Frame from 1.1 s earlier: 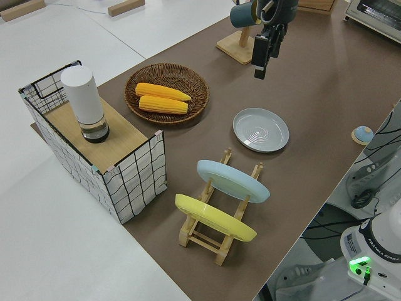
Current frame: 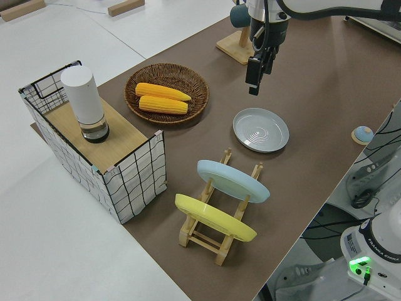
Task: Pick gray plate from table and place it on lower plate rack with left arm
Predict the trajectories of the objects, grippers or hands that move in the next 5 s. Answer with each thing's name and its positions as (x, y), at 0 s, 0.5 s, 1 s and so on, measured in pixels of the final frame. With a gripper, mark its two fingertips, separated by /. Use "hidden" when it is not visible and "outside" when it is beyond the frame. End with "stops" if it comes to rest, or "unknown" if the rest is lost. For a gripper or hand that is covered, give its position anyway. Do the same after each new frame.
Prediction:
gray plate: (261, 130) (261, 130) (261, 130) (261, 130) (261, 130) (259, 126) (258, 122) (257, 121) (257, 128) (258, 134) (255, 144)
robot's left gripper: (266, 73)/(254, 92) (260, 93)/(249, 113) (263, 119)/(253, 139) (260, 135)/(252, 155) (255, 142)/(253, 151) (255, 146)/(255, 146) (253, 137)/(253, 137) (250, 131)/(250, 131) (243, 129)/(243, 129) (255, 122)/(255, 122) (255, 134)/(255, 134)

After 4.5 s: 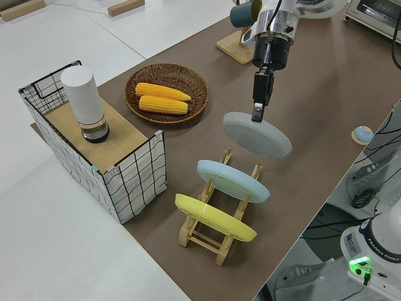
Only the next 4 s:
gray plate: (258, 135) (255, 145) (252, 151) (248, 153) stops
robot's left gripper: (256, 122)/(256, 122) (255, 136)/(255, 136) (254, 139)/(254, 139) (251, 138)/(251, 134) (256, 117)/(257, 118) (259, 83)/(259, 92) (264, 49)/(255, 64) (261, 43)/(242, 63) (267, 33)/(250, 53)

